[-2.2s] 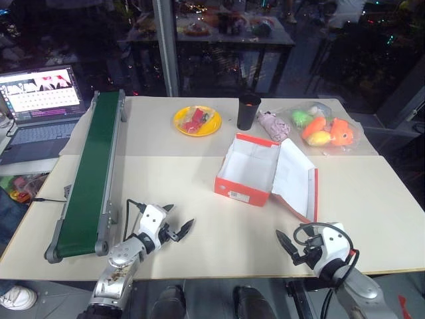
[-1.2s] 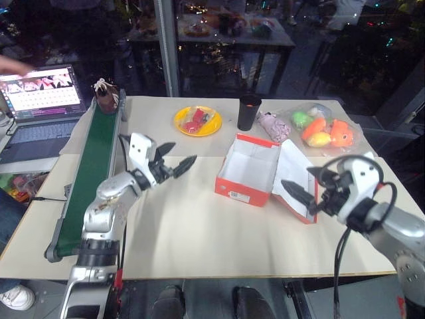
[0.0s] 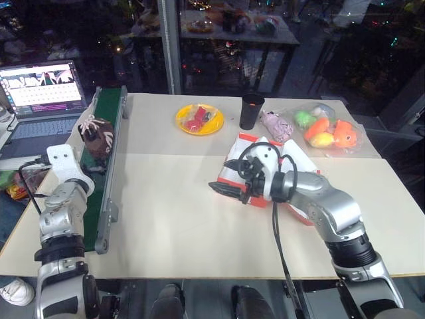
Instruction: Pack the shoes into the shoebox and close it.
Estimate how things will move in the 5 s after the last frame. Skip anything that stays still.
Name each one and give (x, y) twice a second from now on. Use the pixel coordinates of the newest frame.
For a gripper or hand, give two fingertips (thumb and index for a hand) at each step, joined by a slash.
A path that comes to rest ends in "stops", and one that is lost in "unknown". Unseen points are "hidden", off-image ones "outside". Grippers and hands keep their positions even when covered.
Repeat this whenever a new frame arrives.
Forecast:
brown shoe with pale laces: (97, 137) (107, 142) (165, 117) (230, 100) (248, 119) (259, 154) (258, 170) (256, 173) stops
brown shoe with pale laces: hidden hidden hidden hidden hidden hidden hidden (23, 83) (100, 92) (99, 109) (98, 126)
left gripper: (89, 128)/(110, 153) (102, 135)/(121, 154) (160, 123)/(176, 134) (221, 114)/(239, 123) (215, 113)/(236, 122) (184, 105)/(210, 114) (186, 112)/(213, 121) (171, 120)/(198, 128) (117, 133)/(149, 137) (93, 144)/(125, 149) (76, 163)/(107, 168)
right gripper: (209, 184)/(223, 163) (216, 172)/(232, 157) (227, 131)/(240, 125) (246, 95)/(252, 95) (260, 106)/(265, 106) (269, 143)/(275, 139) (261, 158)/(267, 153) (245, 154)/(254, 148) (211, 154)/(229, 144) (203, 168)/(219, 155) (198, 181)/(214, 165)
human hand: outside outside outside outside outside outside outside (17, 79)/(31, 74) (42, 63)/(56, 53) outside outside

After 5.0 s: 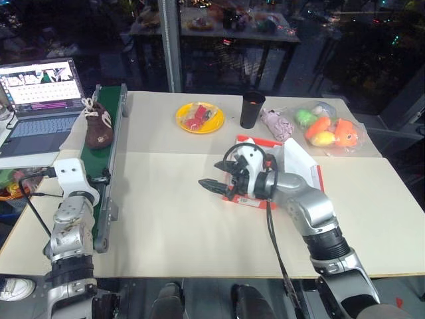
brown shoe with pale laces: (259, 174) (259, 175) (260, 175) (261, 175) (256, 173) (256, 173) (256, 173) (256, 174) (259, 177) (262, 181) (262, 183)
brown shoe with pale laces: (98, 126) (96, 140) (117, 132) (175, 89) (229, 102) (245, 108) (257, 133) (247, 162) (245, 172) (247, 182) (247, 188)
left gripper: (76, 163)/(107, 168) (79, 155)/(101, 162) (105, 136)/(120, 143) (163, 93)/(174, 98) (215, 106)/(225, 110) (202, 107)/(219, 111) (177, 111)/(203, 114) (176, 116)/(201, 121) (179, 118)/(205, 123) (184, 123)/(209, 128) (184, 125)/(209, 131)
right gripper: (198, 181)/(214, 165) (200, 179)/(217, 162) (205, 157)/(223, 145) (212, 103)/(231, 108) (235, 97)/(246, 96) (251, 104)/(258, 103) (265, 129)/(271, 126) (255, 157)/(260, 153) (246, 167)/(252, 162) (238, 174)/(244, 167) (241, 176)/(247, 167)

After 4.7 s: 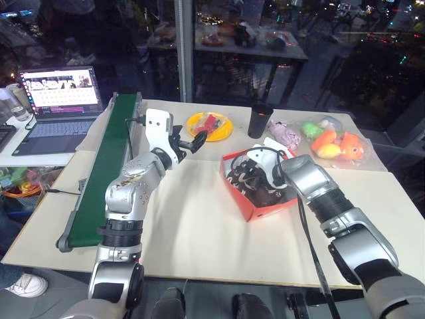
brown shoe with pale laces: (264, 183) (262, 183) (263, 183) (263, 182) (256, 179) (257, 179) (259, 178) (263, 180) (257, 179) (252, 179) (250, 177)
brown shoe with pale laces: (248, 187) (246, 188) (251, 191) (252, 190) (246, 189) (246, 187) (245, 188) (249, 190) (244, 189) (240, 189) (240, 187)
red shoebox with hinged lid: (268, 178) (267, 179) (267, 181) (267, 181) (260, 179) (260, 179) (261, 179) (266, 181) (261, 179) (257, 177) (262, 170)
left gripper: (183, 125)/(207, 131) (185, 126)/(211, 131) (204, 139)/(224, 155) (221, 153)/(235, 175) (226, 152)/(239, 173) (199, 158)/(212, 179) (190, 160)/(206, 180) (195, 163)/(210, 184) (203, 163)/(216, 185) stops
right gripper: (237, 178)/(243, 169) (244, 174)/(250, 165) (244, 185)/(257, 175) (279, 180)/(292, 176) (270, 171)/(282, 169) (255, 179)/(256, 171) (245, 164)/(250, 159) (295, 181)/(305, 178) (301, 214)/(313, 198) (292, 205)/(306, 185) (284, 192)/(305, 169)

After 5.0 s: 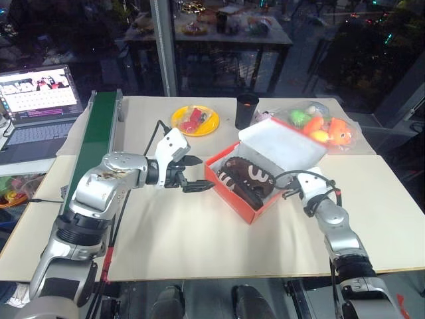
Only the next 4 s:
brown shoe with pale laces: (240, 187) (231, 184) (232, 187) (234, 188) hidden hidden hidden hidden hidden
red shoebox with hinged lid: (262, 170) (262, 165) (264, 161) (255, 160) (244, 177) (242, 181) stops
left gripper: (203, 161)/(216, 184) (202, 159)/(215, 183) (202, 158)/(215, 182) (202, 158)/(216, 182) (201, 159)/(215, 183) (199, 162)/(213, 184) (194, 170)/(210, 190) (186, 183)/(205, 198) (179, 197)/(199, 209)
right gripper: (284, 192)/(305, 169) (281, 189)/(310, 164) (286, 189)/(324, 164) (290, 172)/(331, 149) (255, 164)/(281, 160) (238, 188)/(237, 174) (258, 201)/(261, 188) (294, 208)/(316, 205) (301, 217)/(330, 220)

